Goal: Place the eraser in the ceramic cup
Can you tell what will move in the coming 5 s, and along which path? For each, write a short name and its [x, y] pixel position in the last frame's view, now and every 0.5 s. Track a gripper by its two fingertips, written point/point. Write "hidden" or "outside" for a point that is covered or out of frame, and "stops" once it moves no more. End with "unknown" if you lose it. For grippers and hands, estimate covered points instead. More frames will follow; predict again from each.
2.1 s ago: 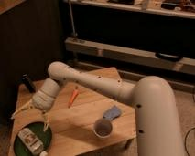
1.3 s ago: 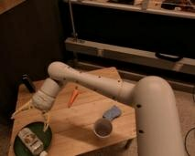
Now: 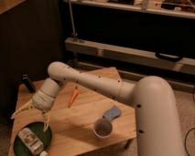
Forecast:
robot's right gripper: [42, 130]/[13, 119] [45, 119]/[15, 111] [50, 100]/[16, 96] [50, 100]/[17, 96] [52, 84]/[24, 81] [53, 70]/[30, 68] stops

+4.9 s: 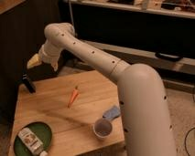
robot's right gripper: [53, 70]/[29, 68] [53, 70]/[30, 68] [54, 67]/[31, 66] [50, 63]/[28, 63] [44, 65]/[22, 65] [40, 68]/[19, 69] [36, 70]/[15, 71] [35, 74]/[13, 76] [35, 77]/[14, 79] [30, 78]/[20, 79] [26, 78]/[25, 79]

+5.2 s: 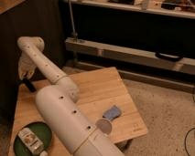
black eraser: [29, 84] [30, 80] [32, 76] [40, 77] [56, 83] [74, 93] [89, 110] [98, 111] [104, 103] [108, 108] [107, 112]
robot's right gripper: [26, 78]/[25, 78] [27, 75]/[26, 75] [28, 68]/[27, 68] [40, 67]/[39, 67] [56, 74]/[55, 73] [74, 81]/[72, 80] [92, 100]/[90, 99] [100, 108]/[98, 107] [106, 94]/[104, 93] [111, 99]/[110, 99] [106, 108]/[105, 108]

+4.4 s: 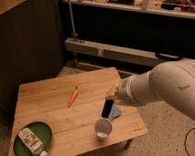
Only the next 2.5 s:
black eraser: [108, 107] [107, 111] [106, 115] [105, 117] [105, 114] [105, 115]
robot's right gripper: [111, 96]/[109, 96] [107, 107]/[106, 106] [107, 112]/[105, 111] [108, 109]/[107, 108] [108, 106]/[107, 105] [108, 105]/[106, 105]

